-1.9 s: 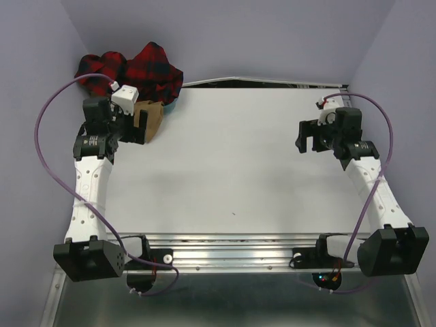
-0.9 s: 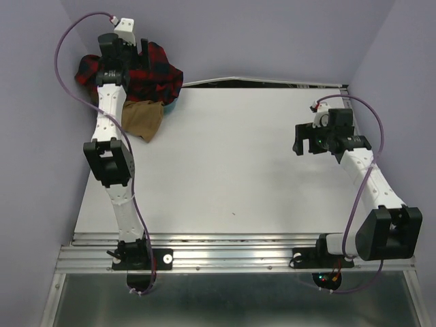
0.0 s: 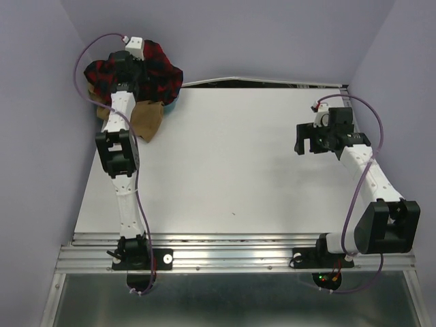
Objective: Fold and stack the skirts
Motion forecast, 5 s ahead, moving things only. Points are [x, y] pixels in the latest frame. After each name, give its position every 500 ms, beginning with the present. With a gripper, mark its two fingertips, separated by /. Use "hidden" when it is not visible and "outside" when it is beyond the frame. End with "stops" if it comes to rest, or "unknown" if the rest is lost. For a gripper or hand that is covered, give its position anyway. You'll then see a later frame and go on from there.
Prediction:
red plaid skirt: [138, 76] [182, 50] [227, 159] [249, 198] [255, 204] [253, 203] [253, 203] [248, 198] [218, 170] [216, 174] [217, 178]
robot's left gripper: [145, 67]/[145, 67] outside [220, 114]/[220, 114] [241, 174]/[241, 174] [240, 177]/[242, 201] [200, 133]/[215, 145] [210, 146]/[223, 152] [218, 148]/[218, 148] [199, 108]/[199, 108] [211, 192]/[211, 192] [199, 210]/[199, 210]
robot's right gripper: [295, 148]/[317, 145] [297, 144]/[318, 141] [311, 132]/[334, 132] [301, 141]/[322, 140] [288, 146]/[304, 147] [262, 137]/[275, 138] [254, 148]/[264, 150] [261, 150]/[261, 150] [281, 119]/[282, 119] [270, 131]/[283, 128] [248, 151]/[260, 147]

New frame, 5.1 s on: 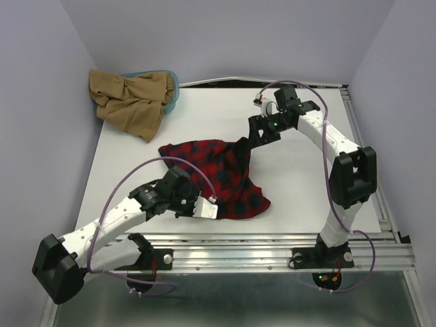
red plaid skirt: [217, 178] [217, 175] [240, 140] [240, 142] [248, 135] [251, 82] [244, 112] [241, 143] [243, 148] stops
robot's left gripper: [199, 209]/[199, 209] [199, 205]/[199, 205] [185, 137]/[185, 137] [188, 117]/[188, 117] [200, 100]/[200, 100] [198, 45]/[198, 45] [201, 155]/[201, 155] [190, 161]/[194, 178] [202, 171]/[205, 188] [217, 186]/[220, 202] [207, 188]/[208, 191]
robot's right gripper: [246, 148]/[258, 145] [248, 145]/[251, 145] [287, 109]/[287, 109] [322, 88]/[322, 88] [308, 79]/[308, 79] [325, 35]/[325, 35] [297, 149]/[297, 149] [302, 171]/[318, 160] [306, 165]/[314, 159] [291, 182]/[298, 174] [302, 185]/[307, 179]

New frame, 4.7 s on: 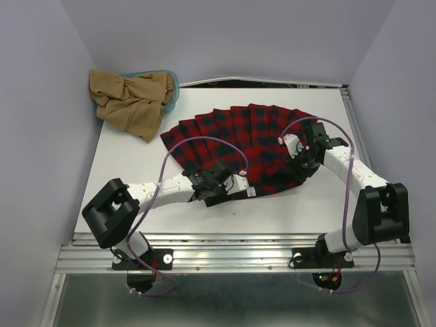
red plaid skirt: [243, 150] [243, 147] [236, 124] [239, 117] [248, 106] [246, 94] [241, 117] [239, 142] [240, 155] [241, 156] [245, 158]
robot's left gripper: [211, 185]/[215, 199] [207, 184]/[207, 184] [188, 93]/[188, 93] [184, 90]/[184, 90] [200, 75]/[200, 75] [198, 45]/[198, 45] [196, 159]/[196, 159] [193, 168]/[195, 171] [197, 174]/[200, 185] [204, 183]/[205, 184] [199, 186]/[199, 186]
robot's right gripper: [295, 181]/[302, 174] [308, 179]/[308, 179] [309, 92]/[309, 92] [322, 78]/[322, 78] [317, 60]/[317, 60] [325, 39]/[325, 39] [296, 163]/[296, 163] [296, 181]/[301, 174] [288, 185]/[298, 167] [284, 175]/[286, 172] [291, 192]/[292, 189]

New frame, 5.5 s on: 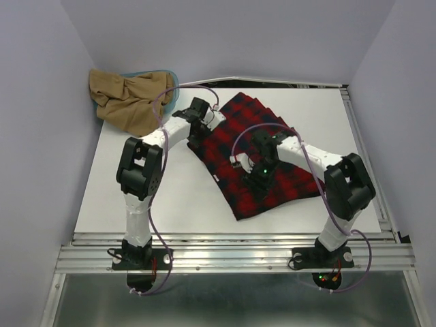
robot's left gripper: [195, 141]/[198, 144] [219, 158]/[222, 165] [240, 203]/[241, 218] [240, 214]/[240, 224] [232, 215]/[232, 215] [229, 191]/[229, 191] [228, 185]/[228, 185] [228, 185]/[228, 185] [219, 190]/[219, 190] stops
robot's right gripper: [257, 202]/[260, 197] [295, 180]/[300, 173] [318, 182]/[330, 163] [318, 197]/[323, 184] [318, 183]/[322, 174] [311, 176]/[321, 159] [306, 186]/[316, 167] [302, 187]/[303, 183] [308, 169]/[311, 162] [297, 193]/[303, 178] [301, 185]/[301, 185]

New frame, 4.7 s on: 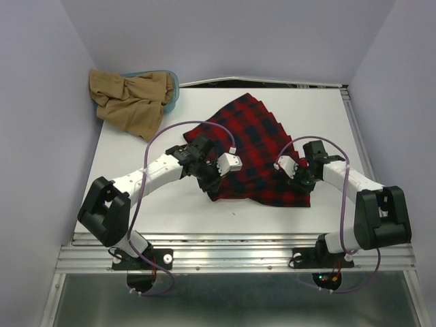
red plaid skirt: [251, 155] [251, 155] [250, 154] [252, 151] [261, 161] [264, 160] [261, 155] [261, 153] [258, 161] [255, 157] [254, 153]
robot's left gripper: [218, 190]/[218, 190] [216, 191]/[216, 191] [215, 190]/[215, 190] [215, 189]/[215, 189] [213, 204]/[213, 204] [215, 172]/[215, 172] [212, 150]/[212, 150] [207, 154]/[212, 158] [206, 182]/[212, 189] [199, 166]/[208, 176] [203, 165]/[212, 176]
robot's right gripper: [297, 192]/[299, 188] [301, 185]/[307, 173] [296, 190]/[298, 185] [304, 176]/[304, 176] [313, 189]/[313, 189] [310, 150]/[310, 150] [289, 132]/[289, 132] [281, 130]/[296, 116] [290, 142]/[307, 129] [284, 160]/[299, 151] [278, 140]/[293, 130]

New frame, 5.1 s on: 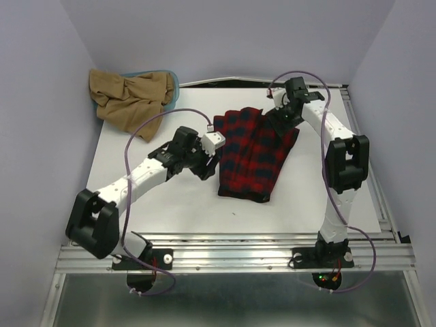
robot's left gripper: [205, 162]/[214, 172] [228, 117]/[239, 122] [238, 123]/[246, 125] [238, 125]/[249, 128] [227, 126]/[229, 126] [221, 123]/[231, 126] [232, 116]/[241, 118] [235, 123]/[235, 123] [210, 122]/[216, 123] [212, 117]/[220, 124] [227, 169]/[228, 181]
robot's right gripper: [276, 135]/[289, 126] [276, 154]/[284, 149] [276, 155]/[285, 151] [276, 156]/[285, 151] [277, 155]/[285, 151] [277, 155]/[285, 151] [277, 155]/[285, 150] [277, 154]/[285, 149] [277, 153]/[285, 149] [268, 143]/[279, 138] [259, 156]/[266, 152]

